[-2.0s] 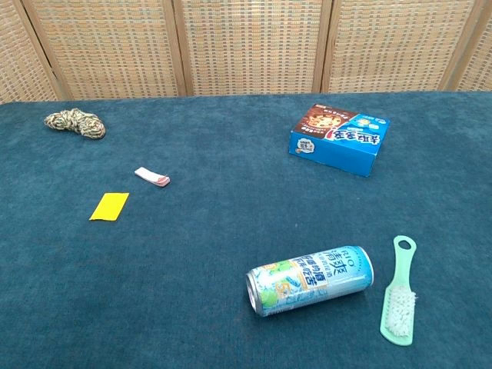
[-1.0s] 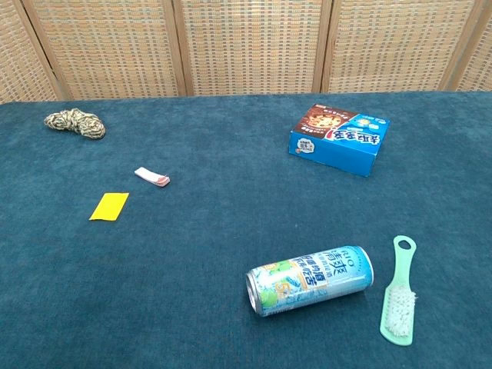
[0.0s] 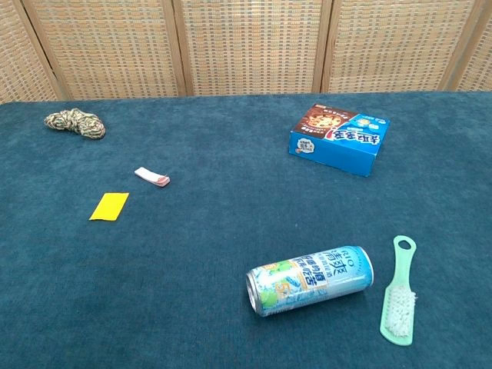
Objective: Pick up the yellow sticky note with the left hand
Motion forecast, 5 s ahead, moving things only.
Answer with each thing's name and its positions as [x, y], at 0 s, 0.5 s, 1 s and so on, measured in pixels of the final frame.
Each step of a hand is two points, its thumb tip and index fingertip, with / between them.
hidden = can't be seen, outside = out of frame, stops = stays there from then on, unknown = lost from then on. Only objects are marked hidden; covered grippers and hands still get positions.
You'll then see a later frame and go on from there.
left robot hand: outside [45, 209]/[71, 137] [81, 221]/[107, 154] [92, 222]/[117, 158] [97, 214]/[121, 156] [99, 193]/[123, 147] [94, 201]/[116, 145] [95, 214]/[109, 175] [95, 219]/[105, 191] [96, 220]/[106, 193] [100, 220]/[108, 196]

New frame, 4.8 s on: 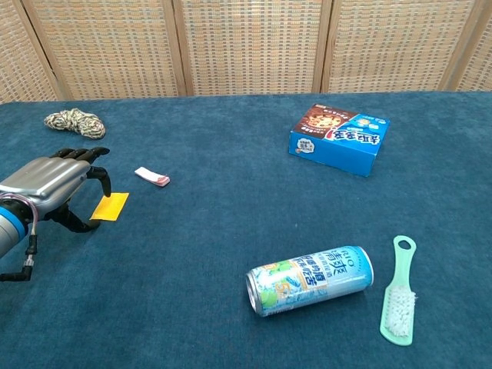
yellow sticky note: [109, 206] [110, 206] [110, 206] [110, 205] [111, 204] [112, 205] [111, 204] [110, 203] [110, 202] [110, 199] [112, 192]
left robot hand: [99, 221]/[108, 195] [101, 219]/[109, 198] [101, 218]/[107, 201] [103, 217]/[109, 202] [102, 213]/[109, 202] [102, 212]/[108, 205] [101, 211]/[102, 208] [100, 211]/[101, 206] [100, 207]/[100, 203] [100, 199]/[101, 194] [109, 186]/[110, 181]

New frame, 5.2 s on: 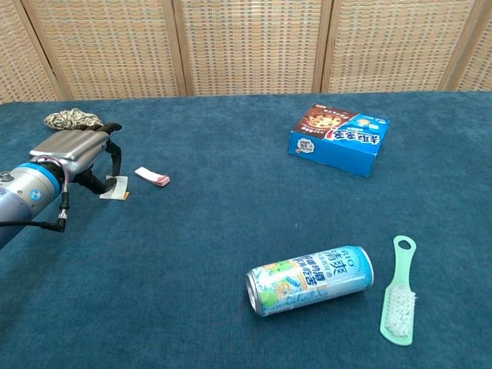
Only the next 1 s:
yellow sticky note: [115, 188] [144, 152] [160, 138]
left robot hand: [114, 180]/[115, 175] [134, 148]/[135, 144] [141, 132]/[141, 126]

